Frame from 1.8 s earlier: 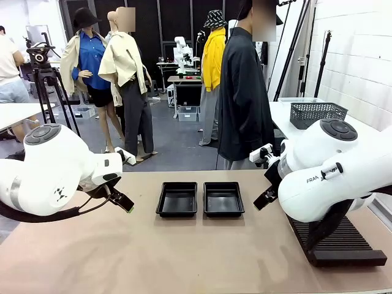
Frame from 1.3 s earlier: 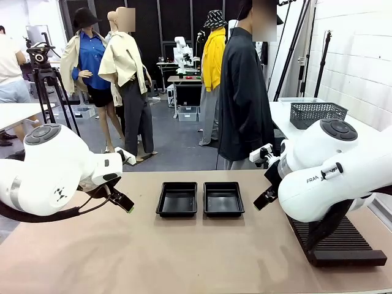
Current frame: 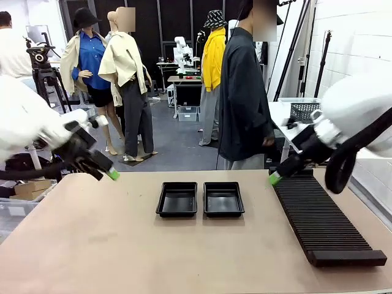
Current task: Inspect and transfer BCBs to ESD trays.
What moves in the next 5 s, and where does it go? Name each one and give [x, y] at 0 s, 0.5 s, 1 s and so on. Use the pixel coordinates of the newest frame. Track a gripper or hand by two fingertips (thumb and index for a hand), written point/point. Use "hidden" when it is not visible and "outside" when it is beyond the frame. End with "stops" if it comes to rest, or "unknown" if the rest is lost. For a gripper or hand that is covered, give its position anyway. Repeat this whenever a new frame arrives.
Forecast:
green circuit board: hidden hidden hidden hidden [313, 88] [309, 81] [309, 82] [310, 82] stops
hand on the left: [269, 145]/[263, 146] [304, 120]/[305, 122] [318, 116]/[322, 118] [319, 105]/[322, 108] [315, 85]/[317, 88] [308, 83]/[311, 86] [309, 81]/[313, 84] [309, 80]/[313, 84] [307, 81]/[311, 85] stops
robot's left gripper: [118, 180]/[102, 179] [88, 160]/[80, 173] [55, 151]/[52, 171] [45, 152]/[47, 174] stops
robot's right gripper: [284, 177]/[270, 181] [318, 172]/[309, 166] [336, 161]/[340, 146] [342, 157]/[351, 140] [346, 157]/[355, 139] stops

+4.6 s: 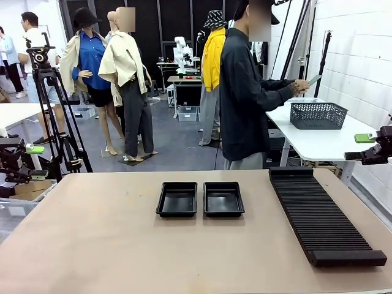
green circuit board: [313, 81] [309, 83] [290, 89] [263, 130] [295, 175] [312, 195] stops
hand on the left: [306, 83]/[309, 86] [302, 83]/[304, 87] [284, 85]/[287, 89] [262, 121]/[260, 129] [296, 164]/[295, 173] [314, 183]/[313, 192] [316, 183]/[313, 192] [317, 183]/[312, 191] [294, 152]/[293, 158] [245, 147]/[244, 152] [236, 158]/[232, 163]
hand on the right: [304, 81]/[307, 85] [300, 86]/[302, 90] [284, 103]/[281, 109] [281, 115]/[276, 119] [285, 120]/[280, 126] [289, 123]/[284, 128] [288, 122]/[284, 128] [288, 122]/[283, 127] [286, 120]/[282, 125] [285, 116]/[280, 121] [285, 114]/[281, 119]
robot's right gripper: [345, 157]/[355, 139] [345, 157]/[355, 139] [345, 157]/[355, 139] [345, 157]/[355, 139] [345, 157]/[355, 139] [345, 157]/[355, 139] [345, 157]/[355, 139] [345, 157]/[355, 139] [345, 157]/[355, 139] [342, 156]/[351, 139] [329, 149]/[333, 142]

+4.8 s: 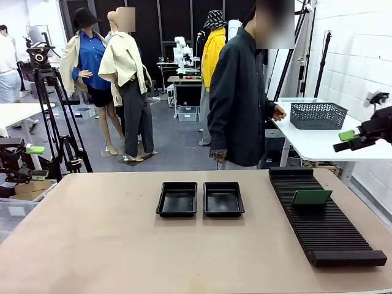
green circuit board: hidden hidden hidden hidden hidden hidden hidden [313, 98] [314, 98] [318, 94] [321, 87]
hand on the left: [224, 158]/[221, 163] [247, 159]/[243, 163] outside outside outside outside outside [312, 96]/[312, 100] [314, 96]/[314, 99] [318, 93]/[318, 98] [322, 85]/[326, 89]
hand on the right: [285, 114]/[281, 119] [285, 113]/[281, 118] outside outside outside outside [273, 107]/[270, 111] [273, 107]/[269, 112] [274, 105]/[271, 107] [300, 86]/[304, 89] [314, 80]/[319, 83]
robot's right gripper: [335, 150]/[340, 138] [318, 154]/[323, 158] [312, 164]/[319, 177] [315, 168]/[324, 184] [316, 169]/[325, 184] [316, 169]/[325, 184] [311, 174]/[322, 190] [309, 182]/[318, 197] [309, 185]/[318, 200] stops

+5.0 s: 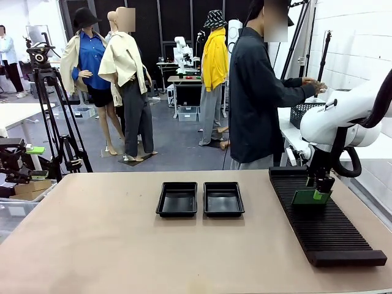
green circuit board: [312, 197] [310, 195] [310, 195] [312, 191] [317, 178] [321, 166] [311, 164] [282, 163] [253, 161] [226, 166] [206, 174]
green circuit board: [321, 87] [324, 86] [326, 86] [327, 84] [328, 83] hidden hidden hidden hidden hidden hidden
robot's right gripper: [310, 187]/[316, 198] [311, 192]/[313, 196] [312, 194]/[312, 195] [312, 194]/[313, 194] [318, 175]/[319, 175] [325, 163]/[326, 163] [314, 162]/[314, 163] [283, 153]/[282, 153] [254, 158]/[253, 158] [227, 165]/[227, 164] [205, 172]/[205, 172]

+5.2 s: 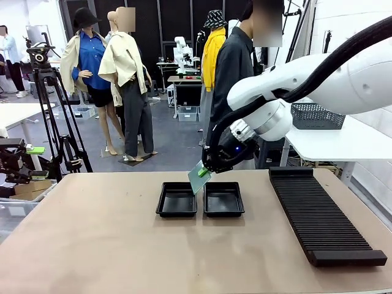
green circuit board: [200, 177] [190, 182] [181, 186] [179, 188] [178, 189] [178, 190] [178, 192] [177, 195] [176, 198] [178, 199] [179, 203]
robot's right gripper: [200, 175]/[200, 175] [186, 181]/[185, 180] [180, 184]/[180, 184] [180, 186]/[179, 186] [180, 186]/[179, 186] [180, 186]/[179, 186] [179, 187]/[179, 186] [177, 190]/[176, 189] [179, 194]/[176, 192] [185, 190]/[172, 182] [199, 188]/[177, 179]

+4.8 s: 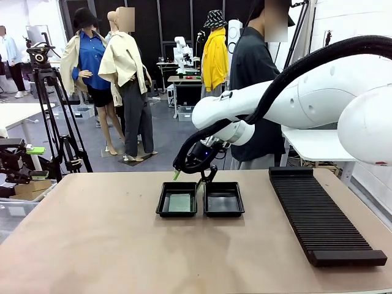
green circuit board: hidden hidden hidden hidden hidden hidden hidden [289, 161] [306, 185] [310, 193] [310, 194]
hand on the left: outside outside outside outside outside outside outside [290, 152]/[287, 161] [308, 175]/[306, 185] [315, 184]/[311, 193] [308, 145]/[304, 153]
hand on the right: outside outside outside outside outside outside [287, 101]/[283, 107] [285, 109]/[280, 116] [286, 113]/[281, 118] [286, 113]/[280, 118] [287, 109]/[283, 115]
robot's right gripper: [196, 187]/[176, 178] [199, 188]/[177, 179] [199, 188]/[177, 179] [199, 188]/[177, 179] [201, 186]/[179, 176] [230, 166]/[212, 150] [263, 159]/[250, 139] [297, 175]/[282, 153] [361, 197]/[338, 172] stops

